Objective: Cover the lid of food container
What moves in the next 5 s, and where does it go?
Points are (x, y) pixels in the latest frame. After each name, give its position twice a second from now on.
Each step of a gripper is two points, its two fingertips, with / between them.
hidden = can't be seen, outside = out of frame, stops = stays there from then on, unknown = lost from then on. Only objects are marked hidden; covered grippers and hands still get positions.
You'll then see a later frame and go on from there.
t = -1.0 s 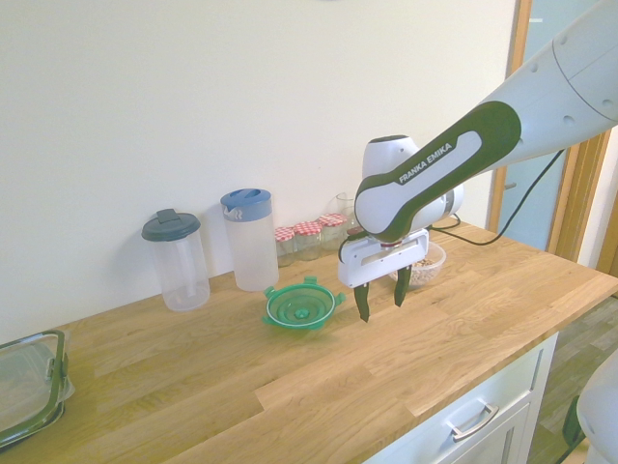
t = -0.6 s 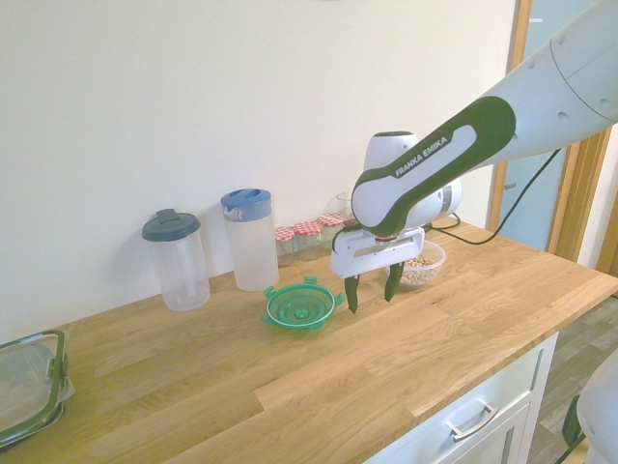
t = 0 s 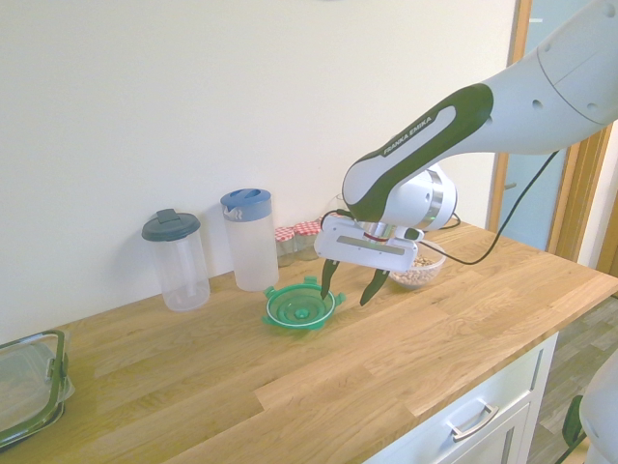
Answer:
green plastic lid: (301, 305) (301, 305) (301, 305) (301, 305) (300, 305) (298, 305) (295, 306) (290, 312) (301, 296) (342, 261) (375, 195)
robot gripper: (323, 299)/(362, 305) (320, 314)/(356, 328) (309, 309)/(339, 331) (306, 303)/(332, 325) (303, 302)/(326, 321) (299, 304)/(320, 319) (307, 310)/(318, 317) (308, 313)/(314, 317) (319, 290)/(326, 291) (357, 247)/(364, 244) (383, 177)/(389, 173)

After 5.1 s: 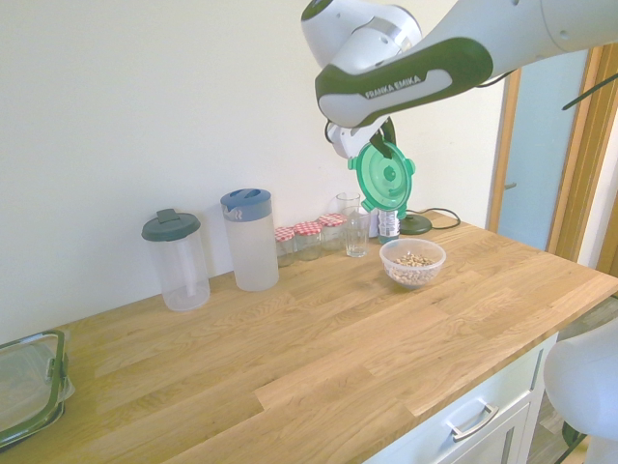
green plastic lid: (384, 177) (413, 182) (434, 193) (431, 211) (421, 223) (416, 231) (413, 237) (414, 241) (415, 246) (415, 249) (411, 251)
robot gripper: (390, 159)/(395, 154) (412, 169)/(415, 164) (425, 187)/(427, 181) (420, 207)/(422, 201) (409, 222)/(411, 216) (402, 231)/(404, 225) (398, 238)/(400, 232) (397, 242)/(399, 236) (396, 247)/(398, 240) (395, 253)/(400, 235) (387, 258)/(398, 224)

